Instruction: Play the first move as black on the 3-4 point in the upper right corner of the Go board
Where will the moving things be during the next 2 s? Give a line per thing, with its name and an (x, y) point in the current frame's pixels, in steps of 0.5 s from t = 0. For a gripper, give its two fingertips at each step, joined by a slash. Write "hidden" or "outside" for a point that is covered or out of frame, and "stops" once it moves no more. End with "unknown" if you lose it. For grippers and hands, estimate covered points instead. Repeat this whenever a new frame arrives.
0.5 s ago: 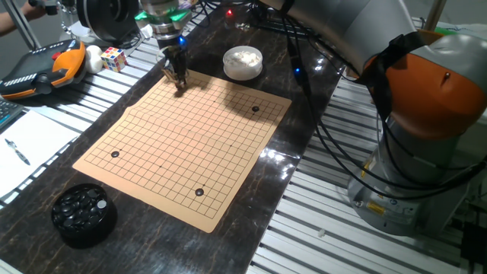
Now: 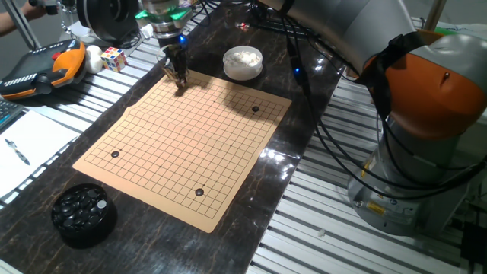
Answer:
gripper: (179, 86)/(182, 83) (179, 86)/(181, 84) (176, 76)/(178, 75) (170, 70)/(170, 70) (162, 71)/(162, 71)

